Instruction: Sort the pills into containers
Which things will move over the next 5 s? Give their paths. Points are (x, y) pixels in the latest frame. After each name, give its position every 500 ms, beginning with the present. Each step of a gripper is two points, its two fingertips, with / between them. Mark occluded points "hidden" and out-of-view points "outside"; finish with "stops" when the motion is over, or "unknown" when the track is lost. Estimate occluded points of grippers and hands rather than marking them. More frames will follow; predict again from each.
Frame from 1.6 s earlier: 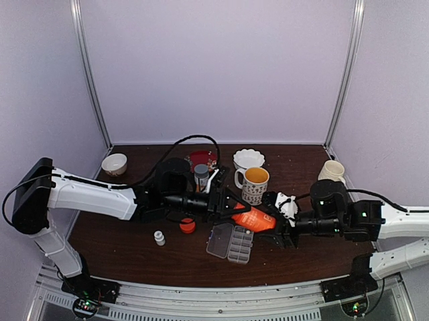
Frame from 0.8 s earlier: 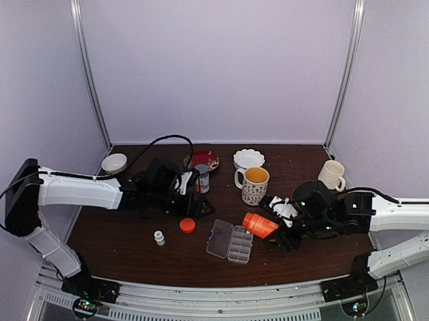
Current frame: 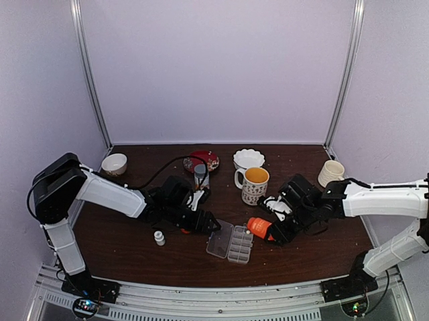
orange pill bottle: (262, 229) (260, 231) (258, 232) (257, 231) (256, 229) (255, 227) (252, 227) (251, 227) stops
robot's right gripper: (265, 240)/(275, 231) (263, 243)/(272, 234) (263, 243)/(272, 234) (262, 241)/(272, 232) (262, 240)/(271, 231) (261, 239)/(271, 230) (258, 238)/(268, 229) (256, 237)/(266, 229) stops

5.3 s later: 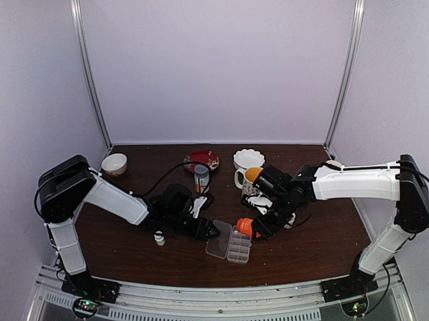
orange pill bottle: (249, 227) (246, 226) (247, 226) (249, 227) (253, 219) (261, 196) (289, 178) (305, 174) (314, 173) (317, 170) (318, 166)
small white pill: hidden hidden (242, 216) (240, 205) (239, 196) (239, 196) (239, 196) (239, 196) (239, 196) hidden hidden
robot's left gripper: (212, 232)/(219, 234) (213, 233)/(218, 235) (213, 233)/(219, 235) (214, 234)/(219, 236) (210, 231)/(220, 235) (201, 211)/(215, 216) (213, 197)/(225, 204) (224, 196)/(231, 202) (234, 195)/(239, 201) (237, 190)/(243, 197) (240, 190)/(245, 197)
robot's right gripper: (255, 238)/(265, 229) (253, 237)/(263, 229) (253, 235)/(263, 226) (251, 238)/(261, 229) (254, 233)/(261, 223) (259, 211)/(264, 196) (280, 197)/(286, 179) (299, 192)/(306, 174) (303, 192)/(311, 174) (307, 187)/(315, 169) (308, 183)/(317, 165)

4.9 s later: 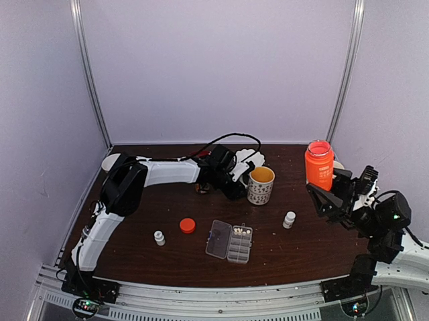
orange pill bottle: (319, 167) (316, 166) (313, 166) (311, 165) (310, 164) (312, 166) (316, 169) (317, 170) (316, 170) (314, 172) (310, 175)
robot's left gripper: (240, 190)/(246, 197) (239, 191)/(244, 197) (236, 193)/(241, 199) (238, 195)/(240, 198) (232, 203)/(234, 205) (236, 208)/(238, 211) (245, 219)/(247, 221) (246, 223)/(248, 226) (244, 226)/(251, 234) (239, 218)/(248, 227) (194, 205)/(216, 220)
robot's right gripper: (308, 184)/(317, 166) (305, 184)/(313, 166) (301, 185)/(309, 166) (301, 183)/(309, 164) (300, 182)/(308, 164) (300, 185)/(309, 168) (307, 186)/(315, 170) (308, 186)/(317, 170) (307, 187)/(316, 171) (307, 188)/(315, 172) (301, 193)/(309, 177)

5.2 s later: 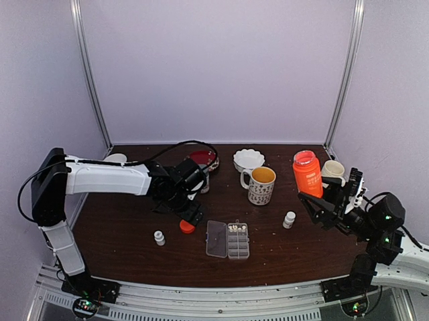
orange pill bottle: (308, 175) (306, 176) (305, 177) (304, 177) (299, 181) (277, 195) (262, 198) (259, 197) (254, 196) (250, 194) (251, 192)
orange bottle cap: (188, 225) (188, 225) (188, 225) (188, 226) (189, 217) (209, 192) (228, 177) (240, 182) (238, 185) stops
robot's left gripper: (180, 206)/(201, 219) (179, 219)/(196, 230) (183, 220)/(197, 229) (183, 222)/(197, 231) (182, 218)/(194, 226) (203, 181)/(213, 185) (228, 176)/(233, 175) (240, 183)/(245, 183) (236, 182)/(245, 182) (231, 187)/(241, 183) (233, 187)/(242, 180)
robot's right gripper: (299, 194)/(307, 177) (298, 195)/(306, 178) (297, 196)/(305, 179) (296, 196)/(304, 179) (294, 198)/(300, 182) (273, 215)/(278, 197) (260, 216)/(264, 196) (258, 216)/(263, 197) (255, 212)/(262, 193) (251, 211)/(261, 192) (254, 207)/(264, 189)

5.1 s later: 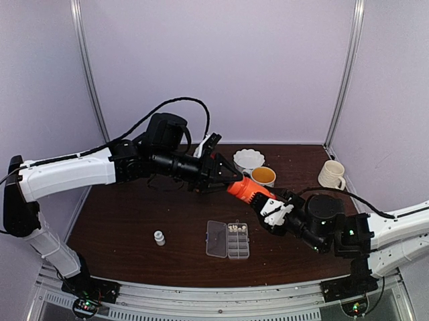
orange pill bottle: (251, 191) (249, 192) (246, 192) (245, 194) (243, 197) (241, 196) (240, 195) (243, 197) (249, 189) (253, 179) (242, 181)
orange bottle cap: (236, 185) (234, 185) (232, 186) (231, 186) (230, 185) (229, 181) (228, 181) (228, 185) (234, 179) (238, 169) (227, 172)
robot's left gripper: (232, 187)/(242, 180) (231, 193)/(240, 182) (229, 189)/(237, 178) (226, 183)/(235, 177) (226, 185)/(233, 186) (228, 179)/(232, 184) (233, 168)/(228, 186) (229, 182)/(219, 203) (215, 166)/(212, 204) (194, 149)/(209, 164) (202, 167)/(213, 162)
robot's right gripper: (253, 207)/(264, 189) (255, 207)/(265, 190) (251, 205)/(261, 188) (243, 208)/(251, 192) (240, 217)/(244, 204) (241, 215)/(243, 202) (243, 212)/(241, 198) (245, 223)/(242, 210) (249, 212)/(249, 197) (257, 198)/(261, 180) (245, 202)/(249, 183)

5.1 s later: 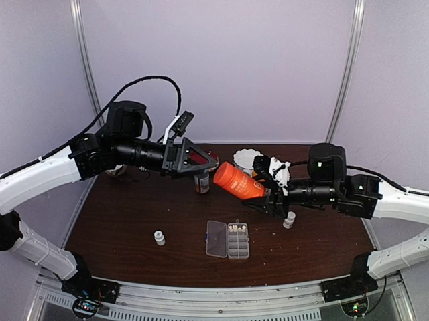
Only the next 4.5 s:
orange pill bottle: (239, 183) (233, 182) (232, 185) (231, 188) (230, 188) (230, 189) (229, 190) (230, 193) (233, 201) (234, 201)
orange bottle cap: (224, 174) (215, 174) (215, 178) (214, 182) (213, 181) (214, 183) (213, 184) (213, 187) (216, 194) (215, 195)
robot's left gripper: (204, 170)/(215, 164) (209, 179)/(222, 173) (210, 183)/(223, 177) (211, 183)/(222, 177) (213, 186)/(221, 181) (212, 188)/(223, 183) (212, 188)/(222, 182) (212, 188)/(219, 185) (217, 189)/(217, 205) (223, 185)/(214, 206)
robot's right gripper: (242, 202)/(247, 183) (237, 201)/(241, 182) (237, 205)/(241, 185) (236, 206)/(240, 186) (235, 205)/(240, 186) (236, 206)/(240, 188) (236, 207)/(241, 188) (235, 209)/(239, 190) (239, 220)/(239, 202) (241, 219)/(240, 200)

